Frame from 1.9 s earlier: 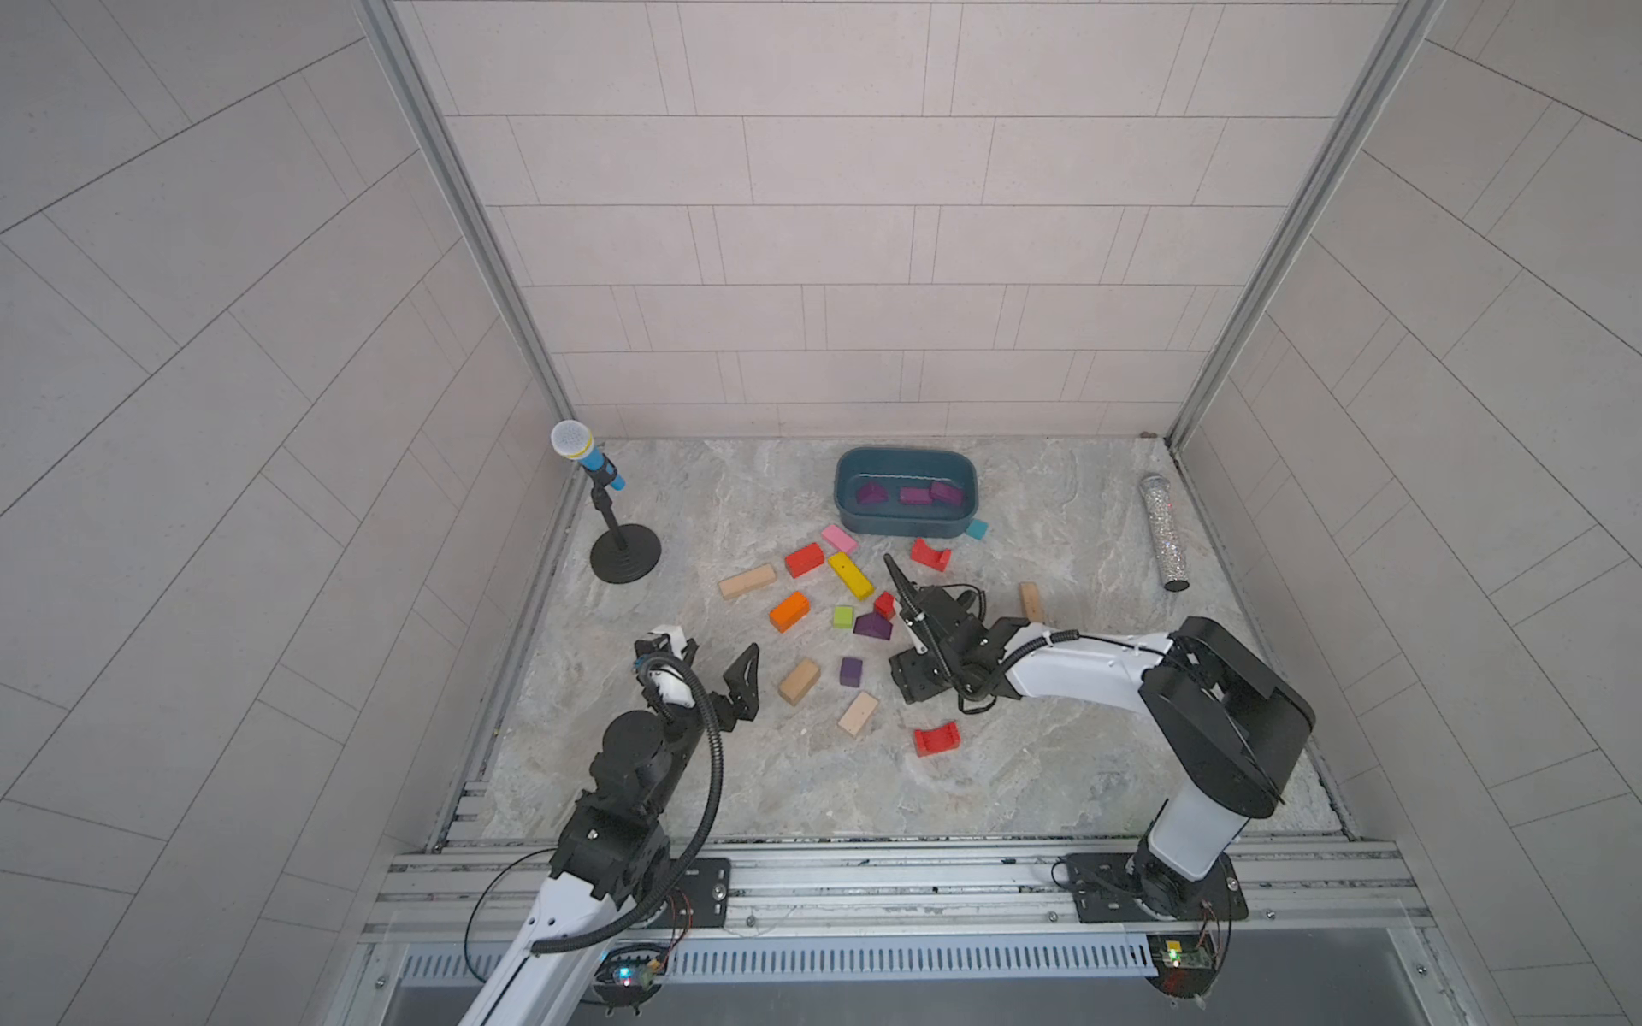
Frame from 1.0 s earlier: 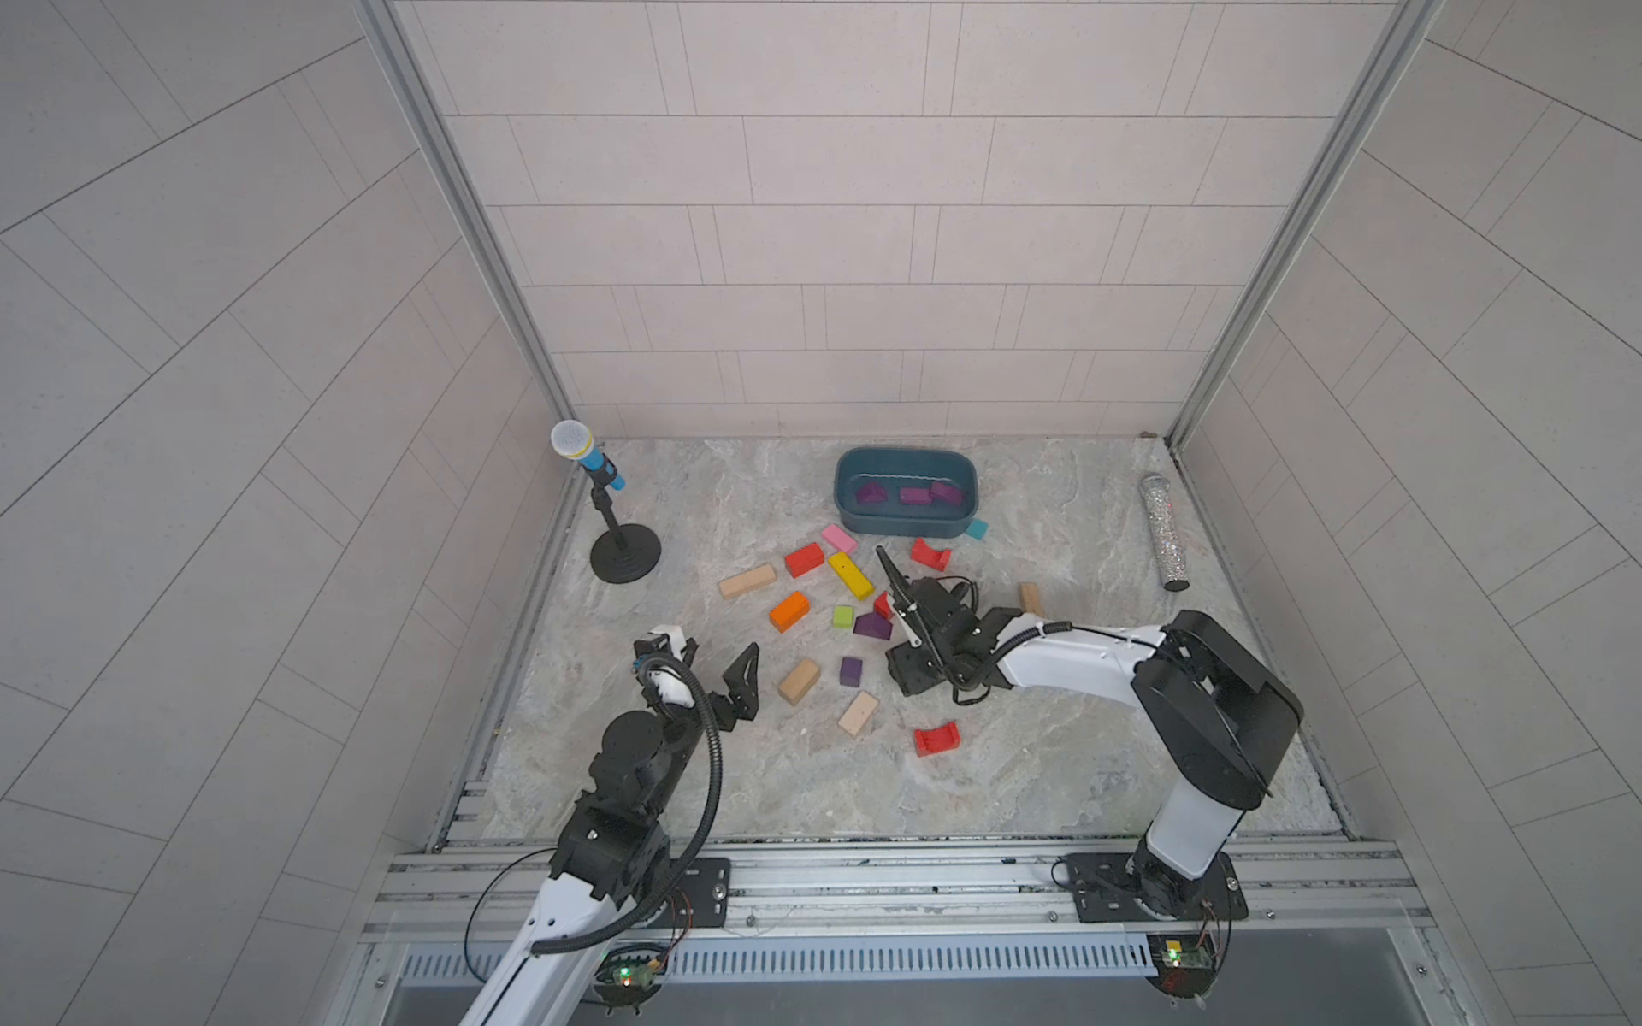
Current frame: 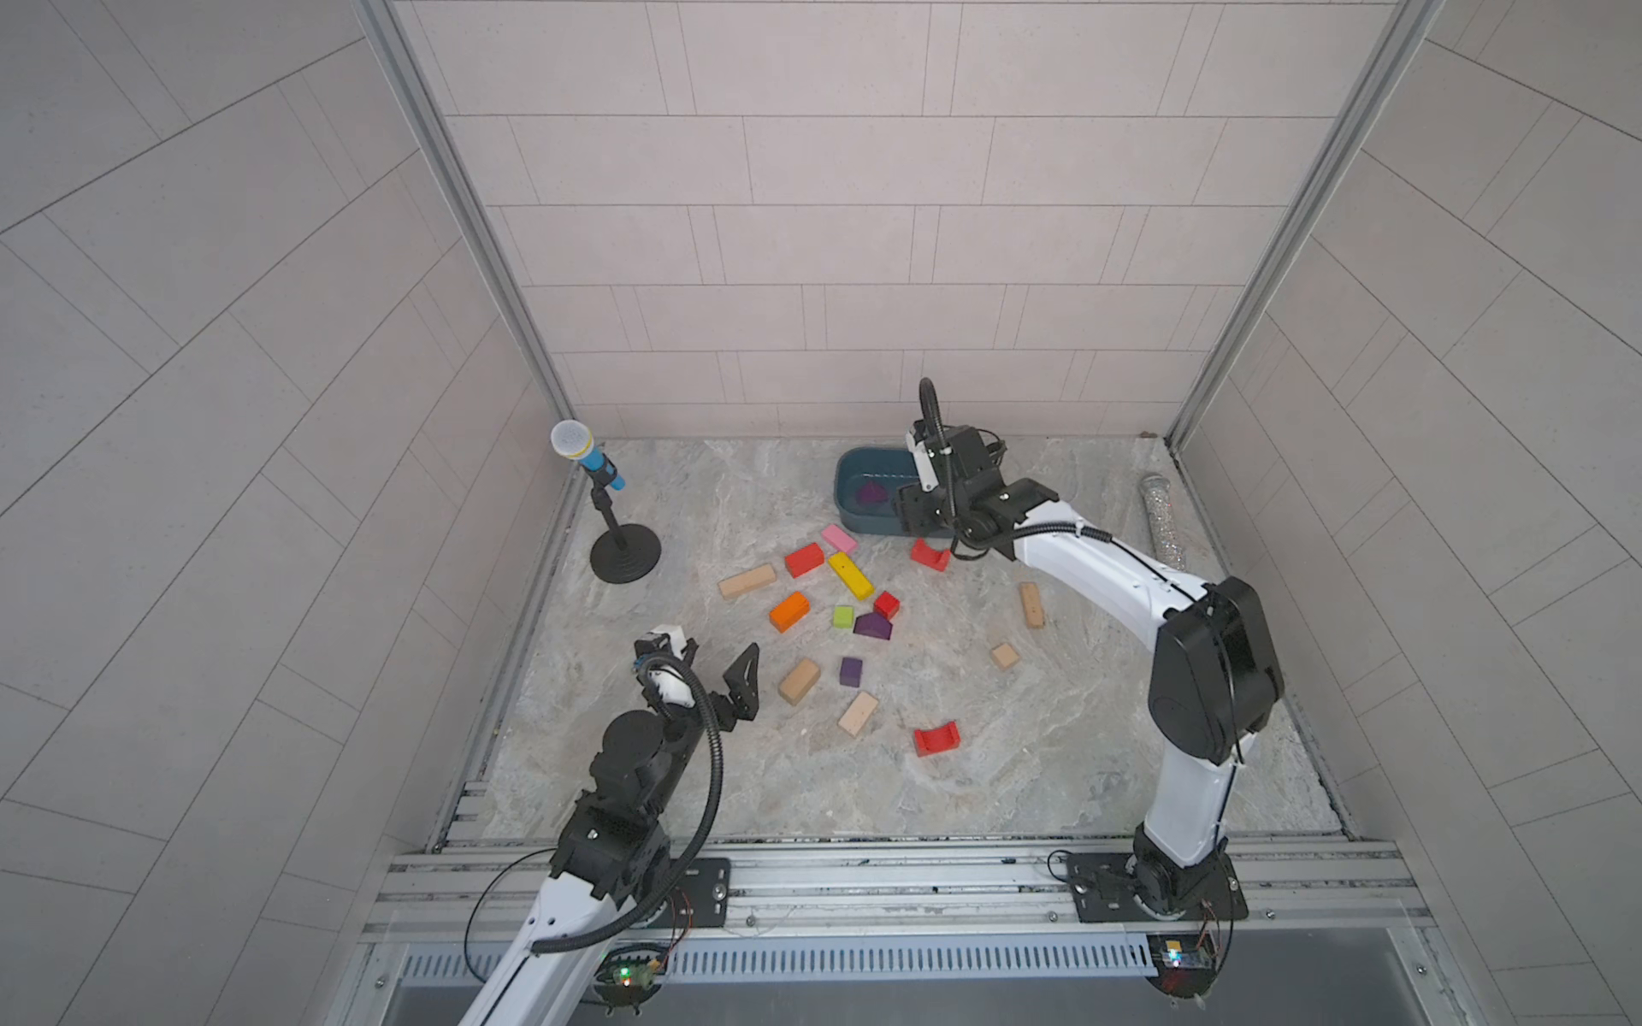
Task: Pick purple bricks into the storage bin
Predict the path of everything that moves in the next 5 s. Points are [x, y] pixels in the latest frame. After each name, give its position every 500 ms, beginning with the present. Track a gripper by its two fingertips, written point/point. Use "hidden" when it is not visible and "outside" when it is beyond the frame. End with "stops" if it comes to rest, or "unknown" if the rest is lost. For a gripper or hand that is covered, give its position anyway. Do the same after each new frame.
right gripper: [906, 510]/[926, 500] [914, 490]/[937, 483] [918, 503]/[942, 498] [910, 509]/[940, 500] [891, 529]/[922, 511] [869, 595]/[897, 569] [864, 660]/[892, 632] [852, 673]/[880, 645] [853, 662]/[881, 635] [854, 652]/[882, 626] [855, 646]/[883, 620]

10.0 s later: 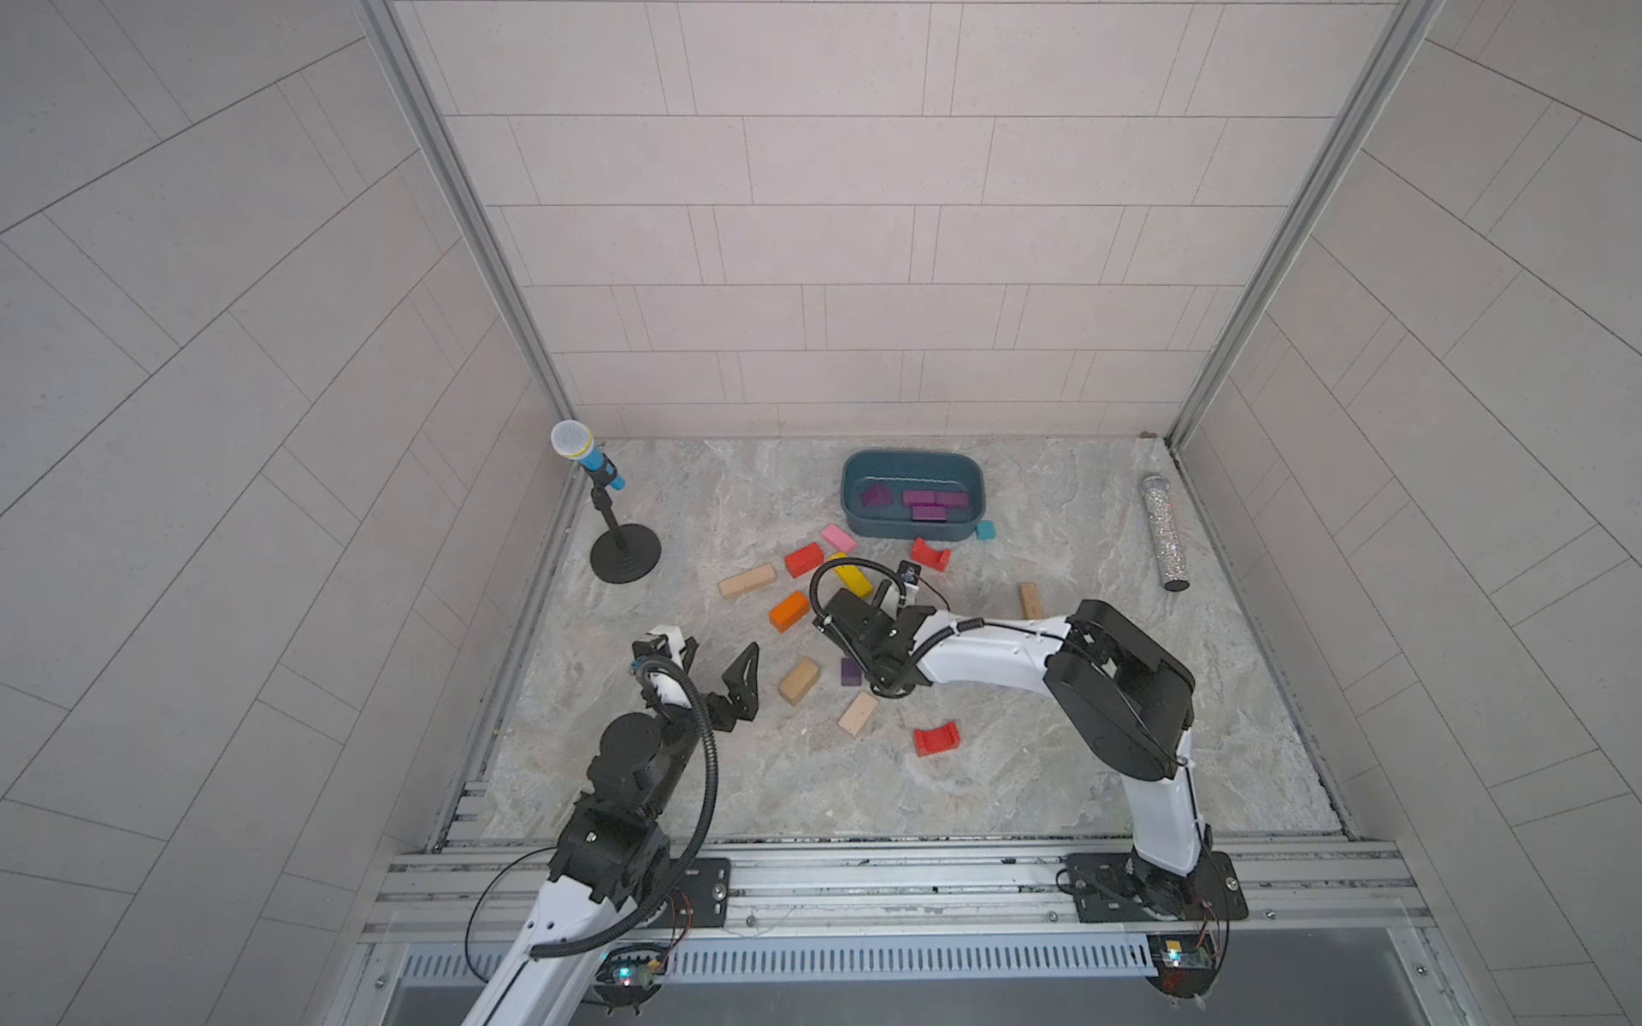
right gripper: [849, 644]/[872, 618] [851, 642]/[872, 618] [855, 640]/[872, 620] [867, 622]/[882, 604] [900, 552]/[916, 538] [923, 490]/[941, 482] [924, 498]/[944, 490] [917, 500]/[949, 492] [901, 513]/[935, 497] [864, 622]/[894, 598] [839, 675]/[867, 651]

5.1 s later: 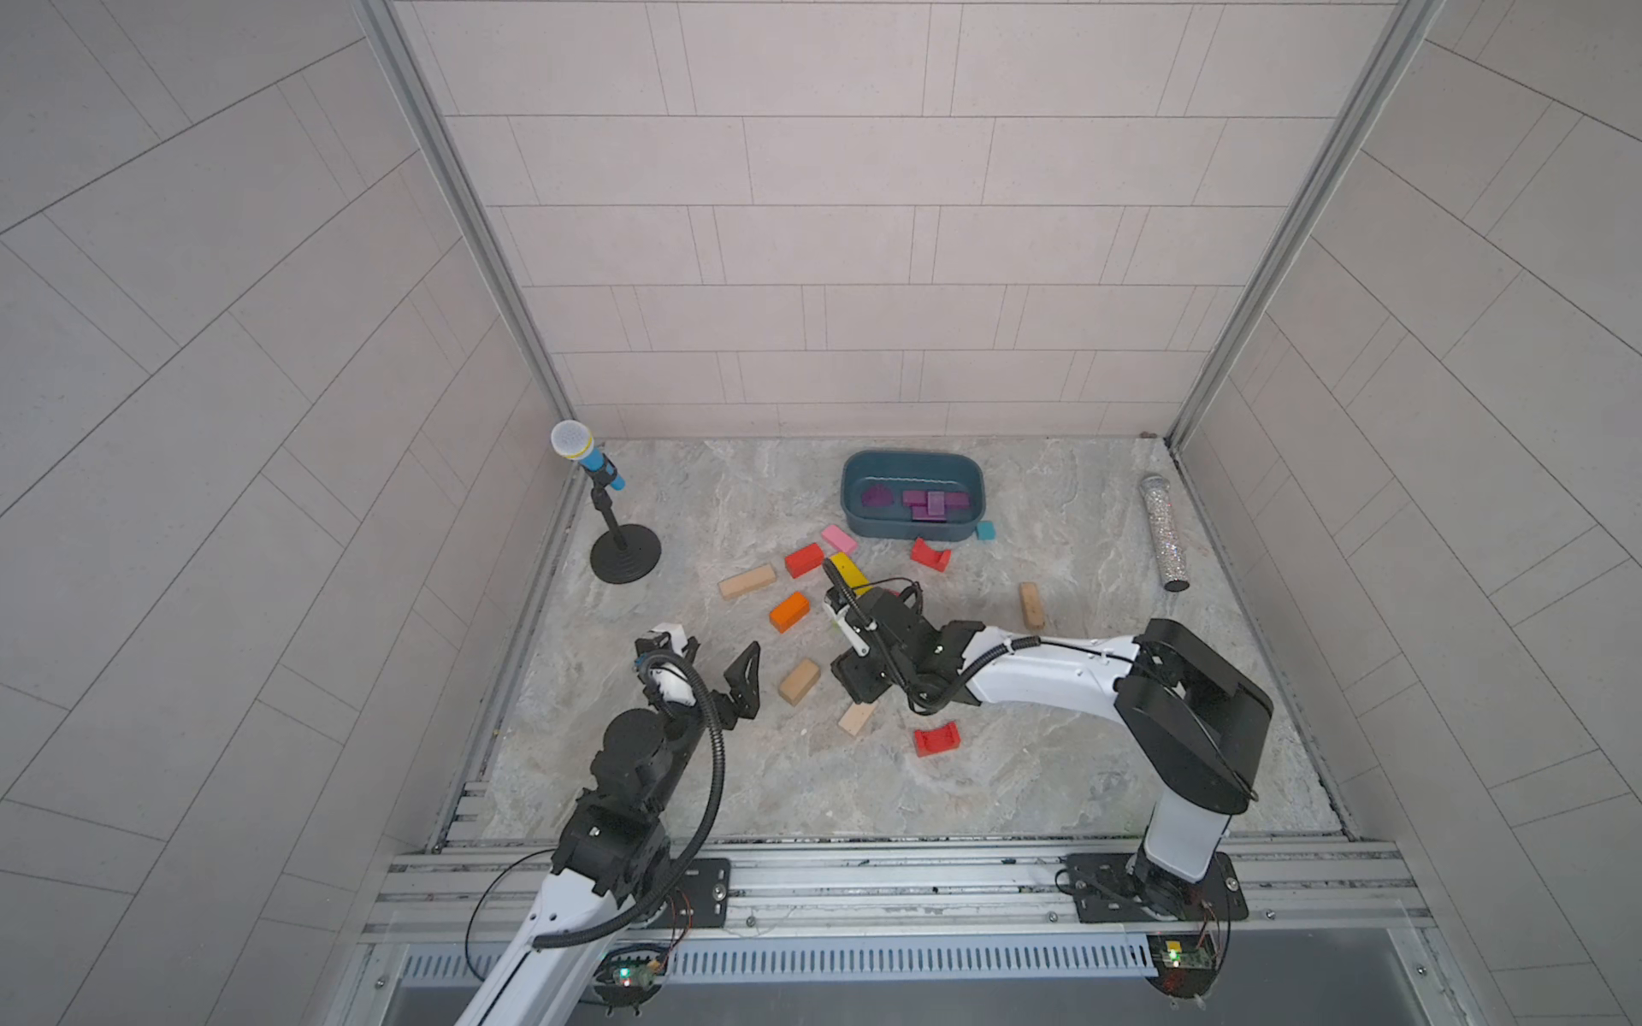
right gripper: [836, 675]/[865, 652] [834, 677]/[862, 657] [842, 677]/[859, 662] [845, 633]/[863, 618] [859, 581]/[877, 567] [879, 523]/[898, 512] [893, 490]/[911, 482] [914, 500]/[932, 492] [904, 507]/[924, 497] [898, 482]/[919, 475] [912, 489]/[933, 482]

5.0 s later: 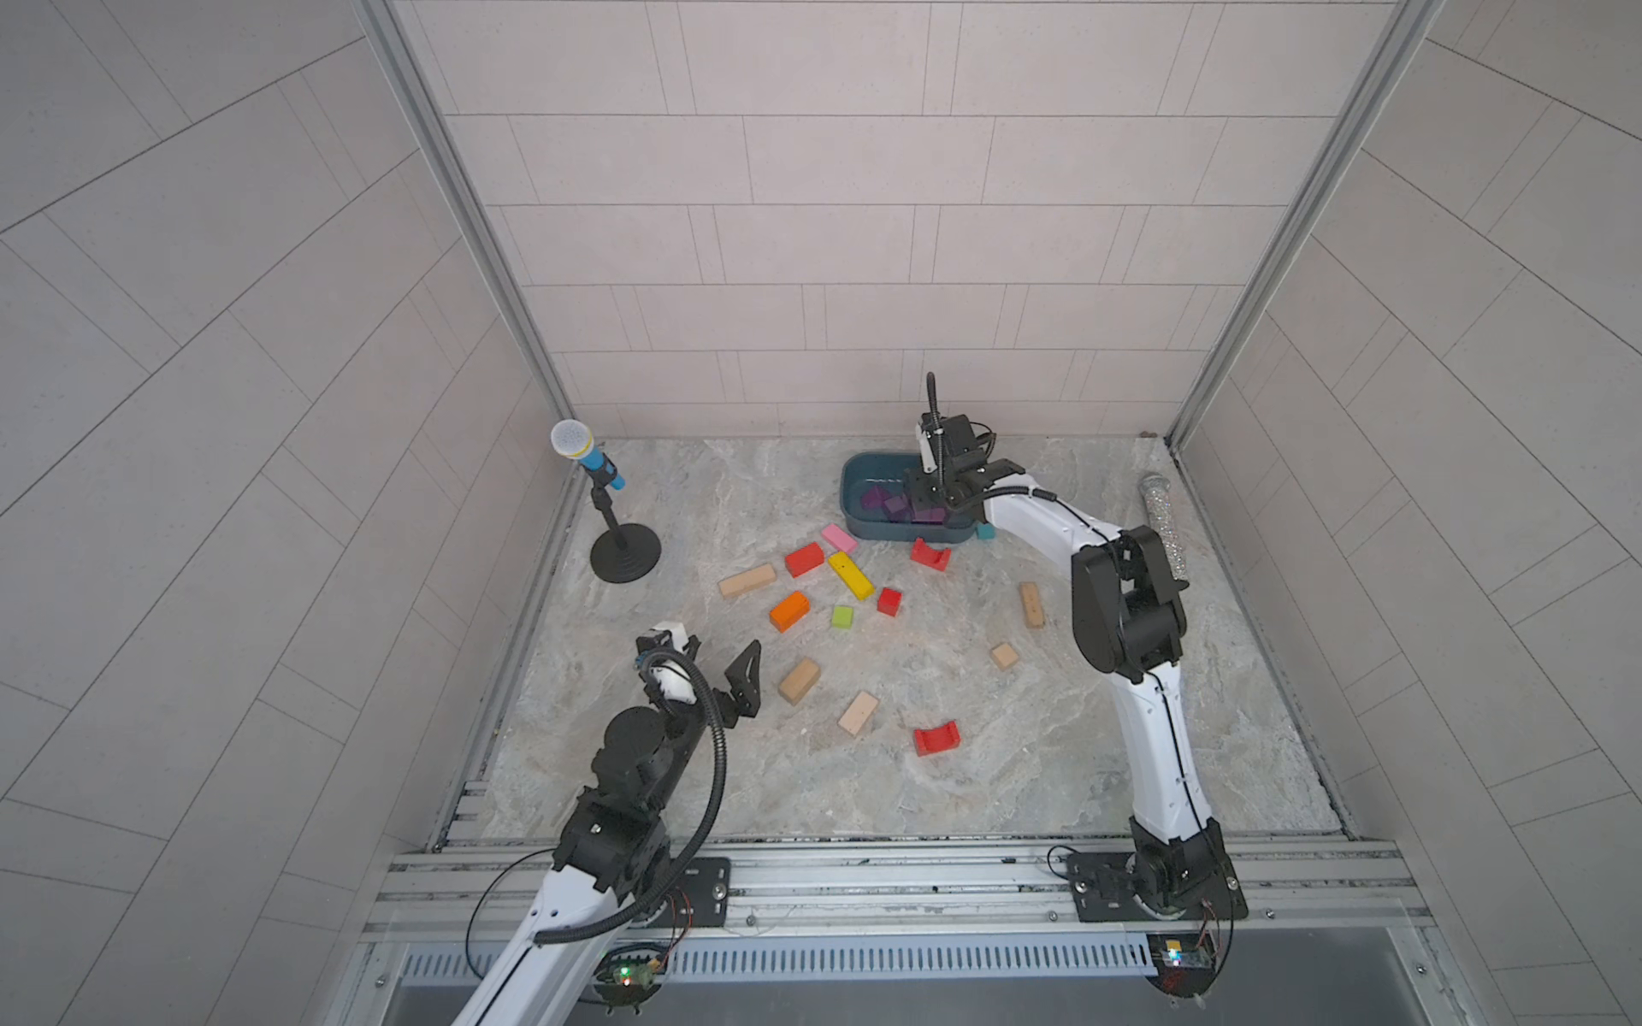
left gripper: [695, 639]/[759, 641] [695, 639]/[759, 641] [695, 639]/[759, 641] [695, 639]/[759, 641] [695, 639]/[759, 641] [695, 639]/[759, 641] [695, 639]/[759, 641] [690, 634]/[754, 636] [663, 612]/[731, 612] [643, 593]/[718, 595] [636, 562]/[713, 562]
right gripper: [913, 490]/[934, 482] [913, 495]/[934, 488] [914, 500]/[934, 492] [922, 498]/[940, 490] [939, 498]/[957, 490] [931, 487]/[960, 479] [949, 503]/[989, 491] [1005, 543]/[1065, 530] [1074, 588]/[1148, 588] [1067, 577]/[1144, 577] [1060, 569]/[1137, 569]

